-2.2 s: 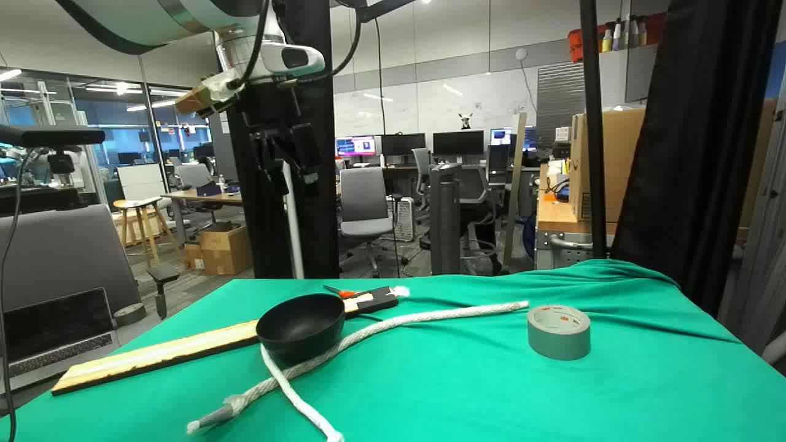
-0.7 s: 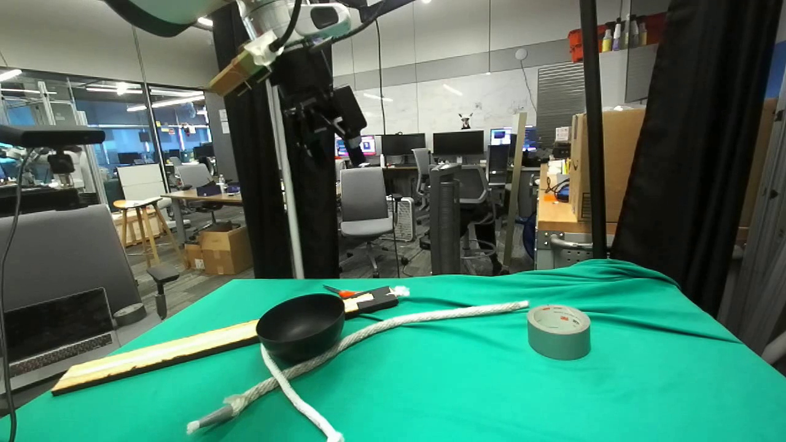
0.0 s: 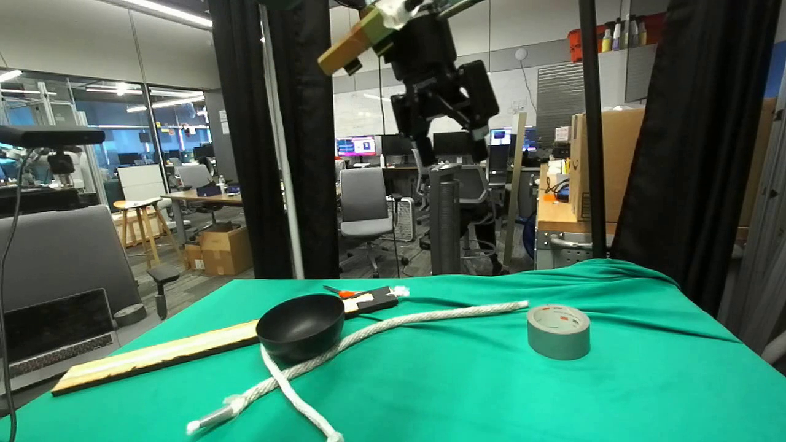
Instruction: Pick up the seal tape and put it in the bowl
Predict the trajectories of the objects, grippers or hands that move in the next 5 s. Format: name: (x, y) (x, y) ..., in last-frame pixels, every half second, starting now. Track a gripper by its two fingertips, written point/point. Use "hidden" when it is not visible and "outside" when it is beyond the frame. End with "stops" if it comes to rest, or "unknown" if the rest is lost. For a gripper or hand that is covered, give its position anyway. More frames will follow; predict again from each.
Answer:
gripper: (482, 159)/(434, 165) (558, 188)/(495, 190) (563, 209)/(503, 207) (560, 249)/(513, 230) (580, 273)/(535, 249) (578, 299)/(537, 272) (579, 327)/(539, 298) (582, 352)/(543, 320) (587, 357)/(552, 324) (586, 362)/(560, 337) (576, 359)/(571, 353)

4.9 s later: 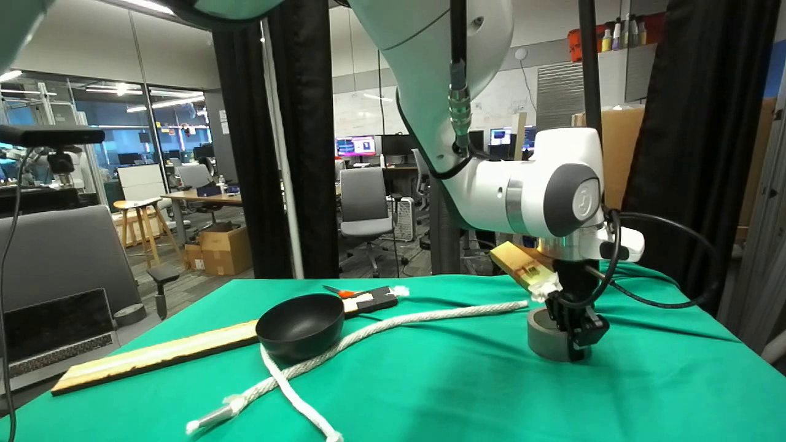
grey roll of tape: (559, 334) (561, 330) (543, 266) (456, 225) (355, 210) (293, 242) (263, 263) (259, 269) (284, 269) (290, 285) (297, 301)
gripper: (578, 360)/(569, 352) (578, 355)/(573, 350) (576, 288)/(570, 284) (498, 221)/(491, 220) (376, 213)/(371, 213) (313, 252)/(308, 252) (280, 268)/(276, 268) (274, 277)/(270, 276) (299, 279)/(295, 277) (312, 281)/(306, 278) (314, 282)/(304, 277)

